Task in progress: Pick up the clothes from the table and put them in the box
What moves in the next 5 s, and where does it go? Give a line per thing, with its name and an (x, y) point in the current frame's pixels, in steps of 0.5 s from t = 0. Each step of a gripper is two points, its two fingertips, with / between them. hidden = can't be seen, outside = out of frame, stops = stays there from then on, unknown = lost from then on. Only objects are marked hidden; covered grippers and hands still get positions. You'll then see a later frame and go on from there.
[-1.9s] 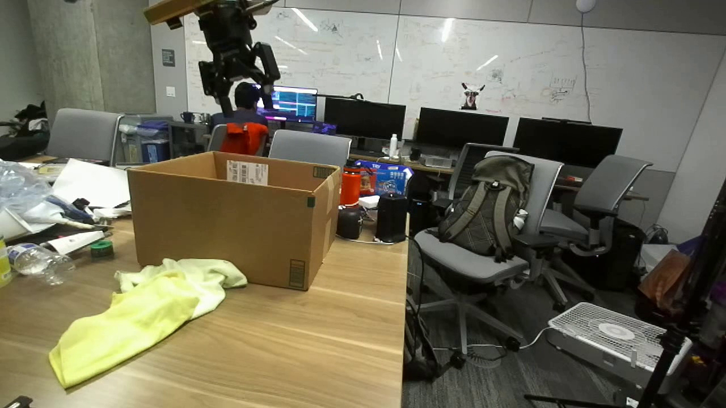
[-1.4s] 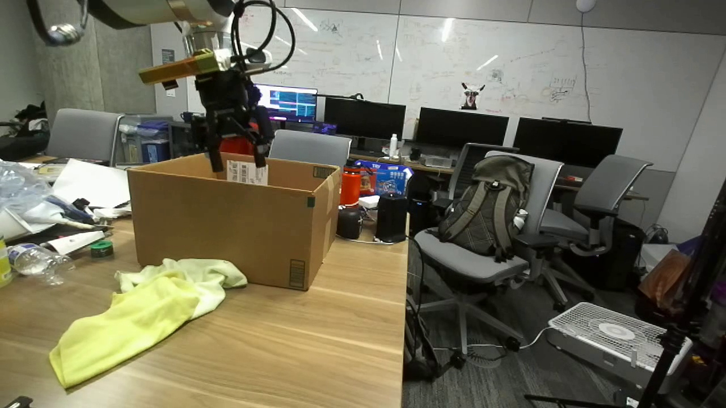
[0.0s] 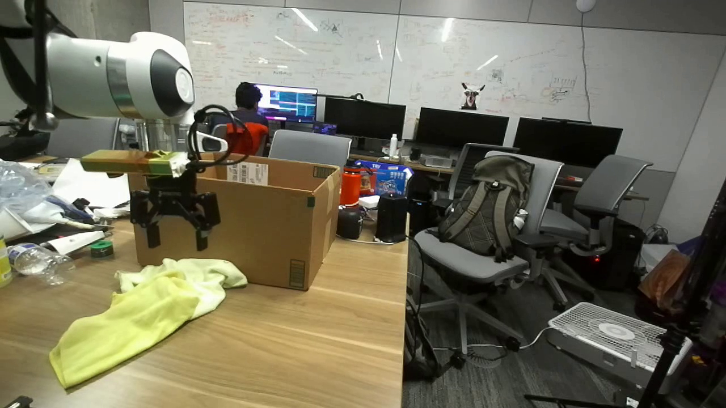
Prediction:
gripper: (202, 249)/(157, 247) (191, 273)/(145, 271) (185, 280)/(137, 277) (179, 279)/(131, 276) (177, 288)/(128, 285) (173, 295)/(124, 292) (168, 305)/(119, 302) (168, 314)/(119, 310) (174, 322)/(126, 319) (181, 322)/(135, 320) (184, 323)/(139, 323)

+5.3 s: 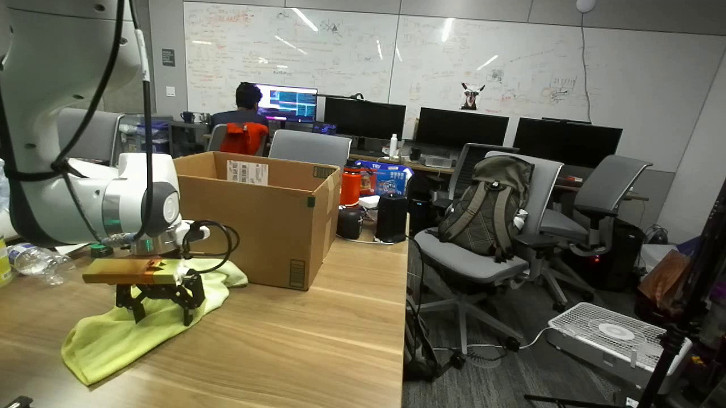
yellow cloth: (132, 325) (143, 324) (156, 320) (190, 292) (221, 250) (238, 210) (254, 170) (263, 141) (267, 119) (273, 141) hidden
gripper: (187, 323)/(143, 324) (184, 325)/(163, 326) (185, 323)/(180, 324) (214, 292)/(210, 292) (255, 227)/(251, 227) (271, 184)/(268, 184) (277, 150)/(274, 150) (278, 104)/(275, 104) (276, 101)/(272, 101) (280, 108)/(274, 109) (292, 105)/(268, 109)

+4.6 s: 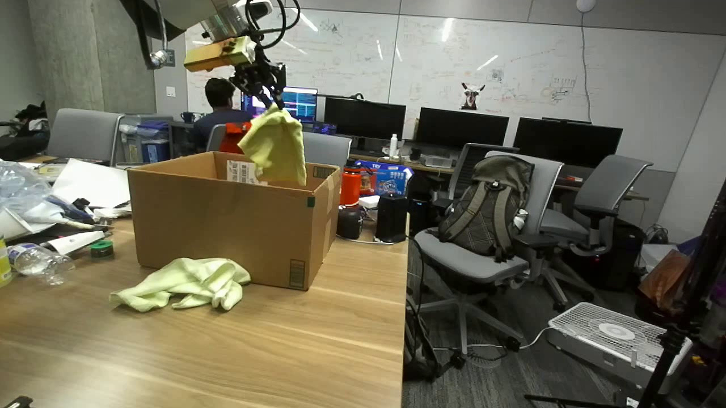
gripper: (282, 108)/(272, 109) (295, 104)/(268, 109) (291, 124)/(260, 129) (266, 157)/(231, 160) (254, 171)/(215, 175) (241, 196)/(199, 199) (227, 221)/(183, 225) (213, 230)/(167, 234) (191, 240)/(142, 242) (173, 247)/(123, 247) (164, 259)/(112, 260)

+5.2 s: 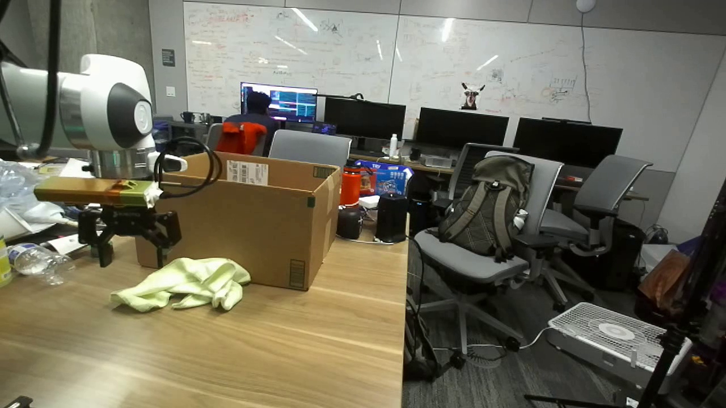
gripper: (161, 265)/(109, 265) (159, 271)/(108, 271) (164, 270)/(114, 269) (167, 277)/(119, 275) (169, 288)/(123, 286) (179, 283)/(135, 280) (187, 284)/(145, 281) (196, 289)/(157, 285) (211, 281)/(175, 278) (227, 286)/(193, 284) (237, 293)/(204, 292)

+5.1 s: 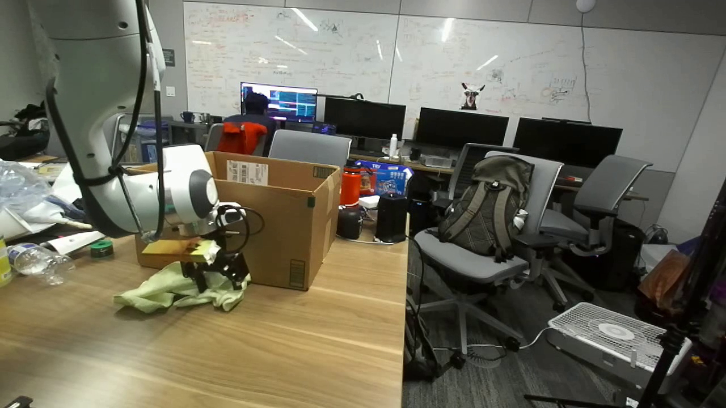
pale green cloth: (185, 287) (195, 290) (206, 292) (231, 278) (250, 241) (247, 200) (244, 158) (240, 117) (244, 107) (250, 114) hidden
gripper: (237, 293)/(205, 291) (235, 293)/(216, 292) (239, 288)/(235, 288) (257, 257)/(254, 257) (271, 208)/(268, 208) (274, 151)/(270, 151) (265, 115)/(261, 115) (256, 78)/(252, 78) (258, 67)/(255, 67) (273, 82)/(267, 84) (287, 87)/(265, 93)

